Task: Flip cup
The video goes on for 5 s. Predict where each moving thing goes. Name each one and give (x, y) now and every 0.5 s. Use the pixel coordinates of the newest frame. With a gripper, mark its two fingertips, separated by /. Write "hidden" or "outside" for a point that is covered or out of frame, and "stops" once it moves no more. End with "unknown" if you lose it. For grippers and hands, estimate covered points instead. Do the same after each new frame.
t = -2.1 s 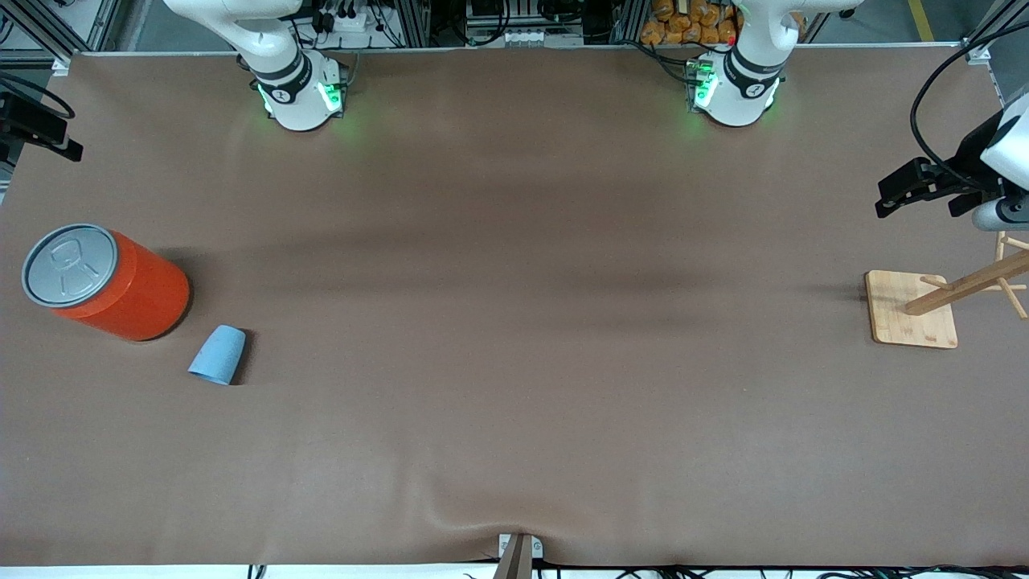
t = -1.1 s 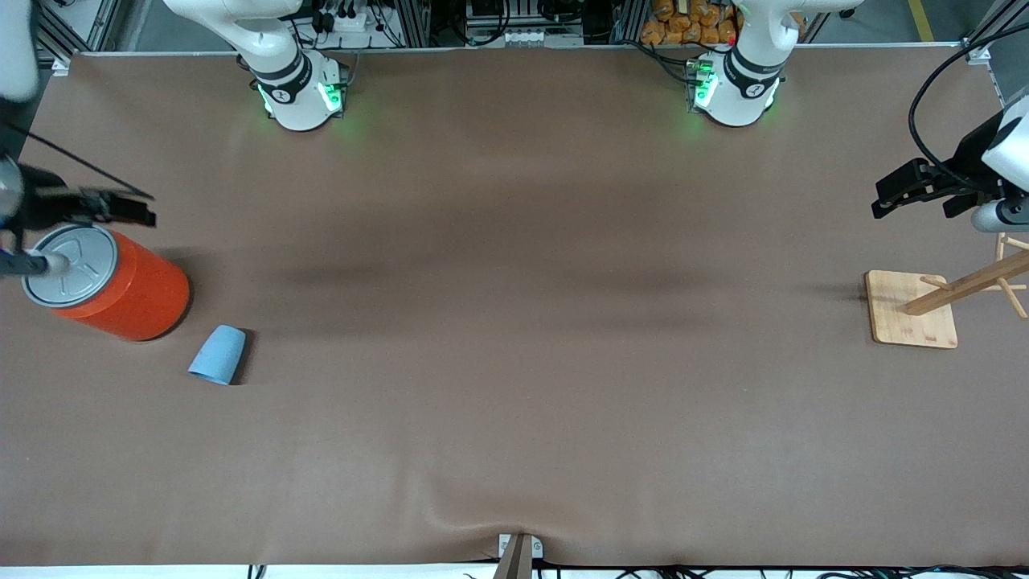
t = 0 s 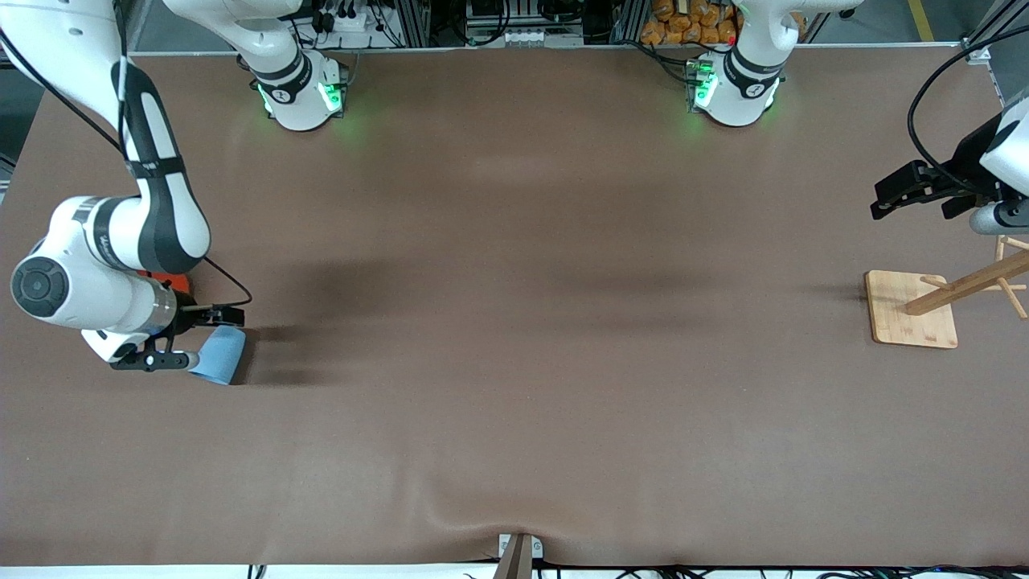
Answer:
light blue cup: (219, 354) (222, 356) (225, 357) (227, 355) (232, 353) (317, 346) (403, 339) (460, 329) (498, 318) stops
robot's left gripper: (876, 214)/(941, 213) (875, 214)/(940, 213) (873, 215)/(938, 213) (872, 215)/(937, 214) (872, 215)/(937, 214) (871, 215)/(936, 214) (871, 215)/(936, 214) (868, 216)/(933, 215) (864, 220)/(928, 219) (862, 223)/(925, 222) (846, 223)/(906, 224)
robot's right gripper: (193, 322)/(238, 321) (170, 354)/(214, 351) (191, 355)/(230, 355) (208, 352)/(239, 353) (214, 352)/(244, 342) (252, 378)/(273, 347) (377, 372)/(385, 336) (467, 345)/(466, 311) (490, 336)/(488, 302) (490, 341)/(488, 300) (466, 331)/(474, 287)

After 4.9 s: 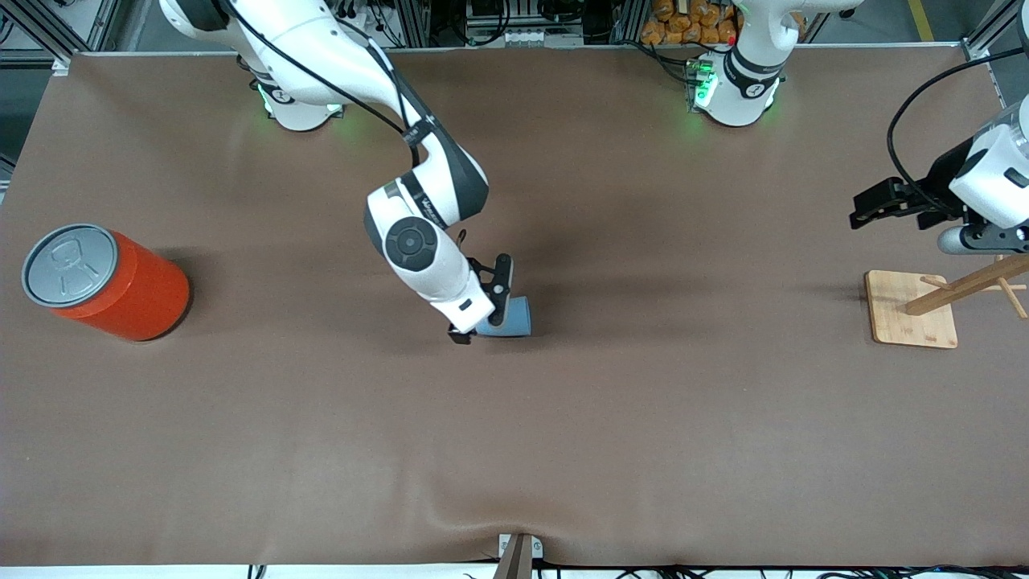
robot's left gripper: (853, 224)/(915, 223) (768, 242)/(810, 247) (672, 279)/(706, 282) (579, 300)/(609, 298) (561, 302)/(580, 302) (533, 300)/(553, 301) (522, 308)/(540, 307) (514, 308)/(531, 307) (508, 312)/(525, 311) (500, 312)/(511, 312) (504, 316)/(505, 316)
robot's right gripper: (471, 331)/(478, 288) (414, 333)/(437, 290) (313, 329)/(356, 293) (190, 309)/(245, 287) (151, 282)/(208, 272) (116, 267)/(174, 264) (83, 246)/(141, 243) (59, 200)/(121, 199) (57, 179)/(119, 181) (56, 176)/(118, 178) (42, 152)/(110, 154)

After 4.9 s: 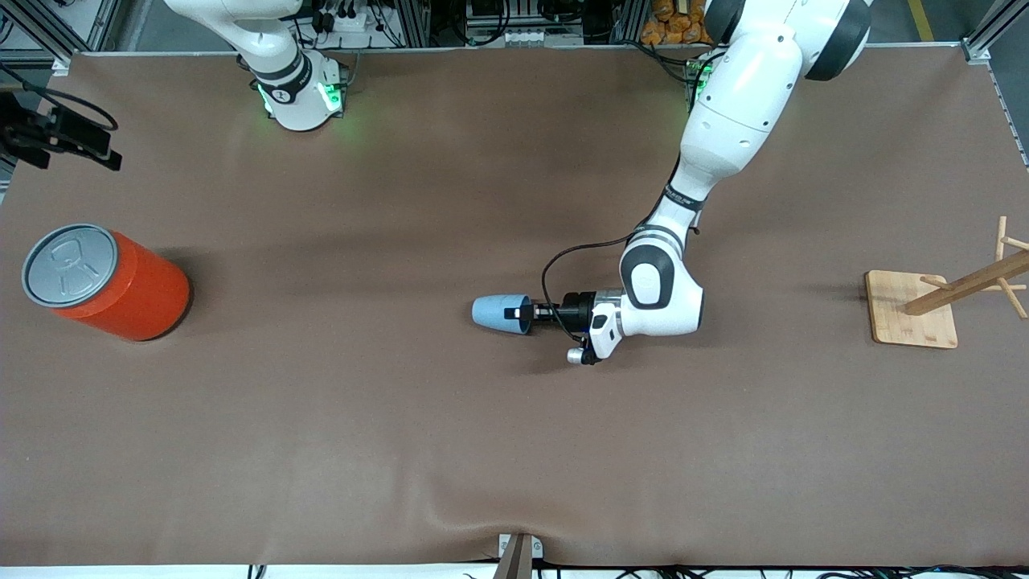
light blue cup: (502, 314) (502, 320) (521, 318) hidden hidden hidden hidden hidden (752, 310) stops
robot's left gripper: (504, 314)/(505, 314) (501, 322)/(503, 322) (518, 317)/(520, 317) (632, 324)/(634, 325) (706, 317)/(709, 317) (725, 311)/(728, 311) (719, 312)/(745, 315) (716, 318)/(767, 323) (743, 332)/(802, 334) (765, 330)/(827, 330) (793, 282)/(857, 283)
robot's right gripper: (51, 162)/(117, 163) (37, 148)/(105, 151) (33, 150)/(102, 153) (32, 144)/(98, 149) (15, 152)/(81, 160) (20, 158)/(85, 165) (18, 168)/(84, 175) (19, 170)/(85, 177) (13, 169)/(79, 176) stops

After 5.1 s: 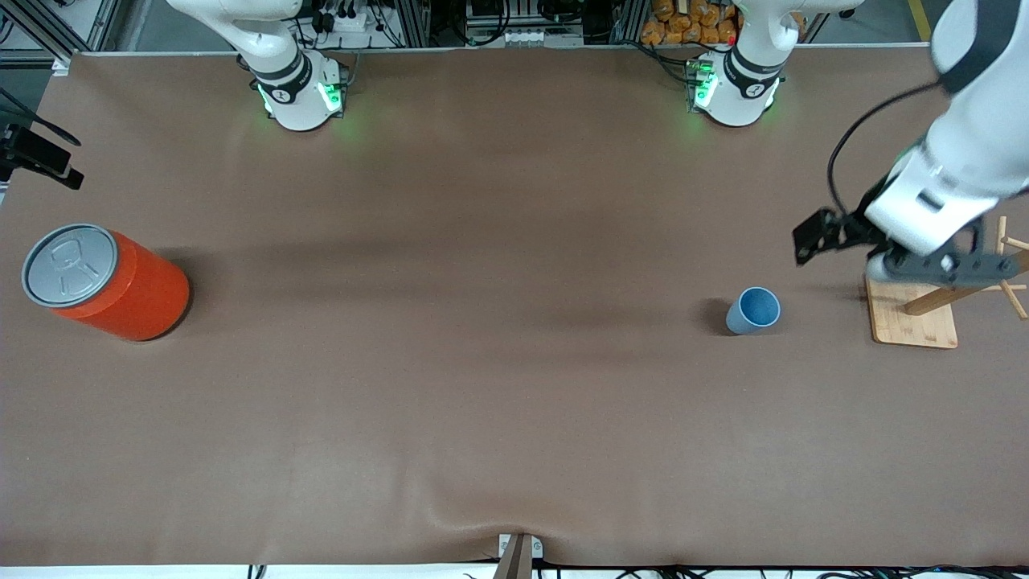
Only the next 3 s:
robot's left gripper: (800, 262)/(866, 263) (869, 184)/(943, 187) (891, 182)/(964, 182) (918, 190)/(992, 191) stops
robot's right gripper: (11, 175)/(78, 183) (14, 176)/(80, 182) (38, 179)/(106, 182) (46, 182)/(113, 184) (33, 181)/(100, 185) stops

